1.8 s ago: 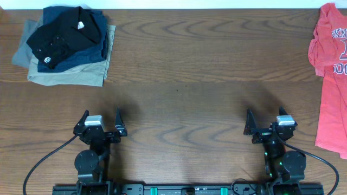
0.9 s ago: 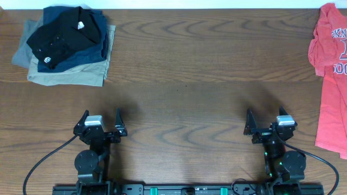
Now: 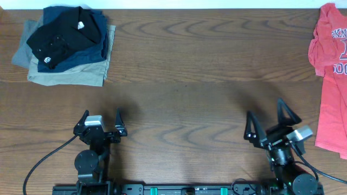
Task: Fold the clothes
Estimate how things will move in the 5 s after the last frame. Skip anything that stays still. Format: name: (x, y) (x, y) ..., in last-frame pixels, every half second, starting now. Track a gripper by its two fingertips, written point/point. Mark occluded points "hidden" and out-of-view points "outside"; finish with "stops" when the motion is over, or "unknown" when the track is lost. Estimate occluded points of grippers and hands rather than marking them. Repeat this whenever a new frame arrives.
red soccer T-shirt: (334, 81) (334, 81) (334, 81) (334, 81) (334, 81) (334, 81) (334, 81) (334, 81) (330, 79) (309, 74) (257, 70)
robot's right gripper: (251, 110)/(279, 98) (280, 48)/(316, 53) (320, 31)/outside (341, 52)/outside (330, 57)/outside (327, 57)/(335, 61) (328, 58)/(336, 62) (336, 56)/(337, 56) (324, 49)/(324, 49) (240, 25)/(240, 25) (148, 72)/(148, 72)

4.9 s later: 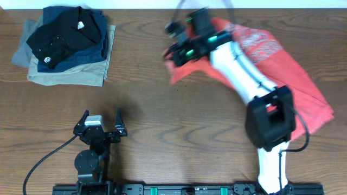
red soccer T-shirt: (260, 69) (242, 73) (223, 77) (216, 78) stops
robot's left gripper: (90, 111)/(118, 110) (90, 111)/(118, 110) (90, 111)/(118, 110) (90, 111)/(118, 110) (91, 112)/(117, 109) (95, 115)/(118, 109) stops
robot's right gripper: (161, 60)/(161, 60) (137, 92)/(153, 80) (196, 71)/(217, 72) (247, 70)/(269, 82) (283, 78)/(304, 95) (295, 76)/(312, 87) (300, 86)/(312, 93) (300, 85)/(314, 94) (296, 84)/(308, 90) (295, 89)/(303, 92) (304, 86)/(304, 86)

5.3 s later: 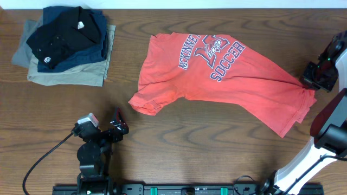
red soccer T-shirt: (217, 78) (217, 78) (217, 78) (217, 78) (217, 78) (216, 79) (209, 80) (202, 82) (195, 84) stops
robot's left gripper: (96, 115)/(118, 109) (108, 110)/(131, 110) (113, 95)/(137, 94) (126, 98)/(148, 96) (134, 99)/(143, 98) (133, 100)/(133, 100) (115, 97)/(116, 97) (107, 98)/(107, 98) (107, 99)/(107, 98) (107, 99)/(107, 98) (104, 102)/(105, 101)
robot's right gripper: (306, 87)/(306, 87) (306, 86)/(306, 86) (301, 82)/(301, 82) (298, 81)/(298, 82) (294, 81)/(301, 86) (289, 76)/(314, 91) (271, 86)/(296, 100) (268, 96)/(292, 111) (241, 122)/(265, 132) (244, 127)/(259, 134) (256, 126)/(256, 126)

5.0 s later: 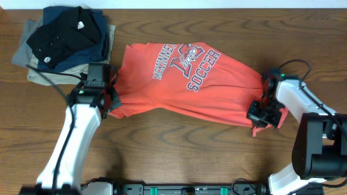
red soccer T-shirt: (193, 84) (189, 93) (190, 95) (190, 71) (201, 68) (205, 77) stops
robot's left gripper: (104, 102)/(105, 101) (89, 102)/(89, 101) (66, 94)/(67, 94) (46, 22)/(47, 22) outside (98, 31)/(123, 22) (106, 82)/(134, 74) (132, 108)/(158, 102) (138, 117)/(157, 109) (142, 120)/(153, 115) (147, 118)/(147, 118)
robot's right gripper: (256, 126)/(256, 126) (273, 91)/(273, 91) (298, 64)/(298, 64) (330, 21)/(330, 21) outside/(312, 4) (281, 25)/(308, 36) (277, 39)/(306, 51) (276, 42)/(305, 54) stops

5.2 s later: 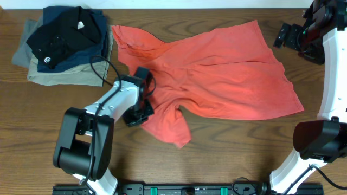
red soccer T-shirt: (204, 80) (191, 90) (189, 92) stops
robot's left gripper: (139, 124)/(140, 123) (101, 124)/(102, 124) (87, 134)/(111, 120) (86, 142)/(110, 127) (105, 165)/(127, 148) (109, 163)/(127, 147) (113, 154)/(124, 144) (119, 153)/(120, 153) stops
robot's right gripper: (276, 46)/(304, 58) (271, 59)/(299, 70) (263, 79)/(289, 90) (270, 90)/(294, 105) (269, 92)/(293, 107) (269, 92)/(293, 107) (269, 93)/(293, 107) (269, 93)/(293, 108) (273, 108)/(293, 125) (273, 112)/(291, 131) (285, 107)/(305, 129)

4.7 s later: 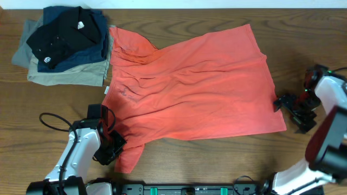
red soccer T-shirt: (189, 92) (189, 92) (189, 92) (189, 92) (189, 92) (189, 93) (194, 94) (194, 98) (193, 91) (188, 78) (178, 50)
robot's left gripper: (119, 152)/(119, 152) (119, 152)/(119, 152) (119, 152)/(119, 152) (119, 152)/(119, 152) (119, 151)/(120, 151) (118, 145)/(118, 145) (114, 136)/(115, 135) (103, 136)/(104, 136) (96, 115)/(96, 115) (100, 48)/(101, 48) outside
robot's right gripper: (277, 112)/(297, 131) (276, 117)/(295, 138) (276, 124)/(289, 138) (283, 130)/(284, 131) (284, 130)/(284, 130) (293, 127)/(293, 127) (312, 113)/(312, 113) (317, 112)/(317, 112) (318, 96)/(318, 96) (307, 43)/(307, 43) outside

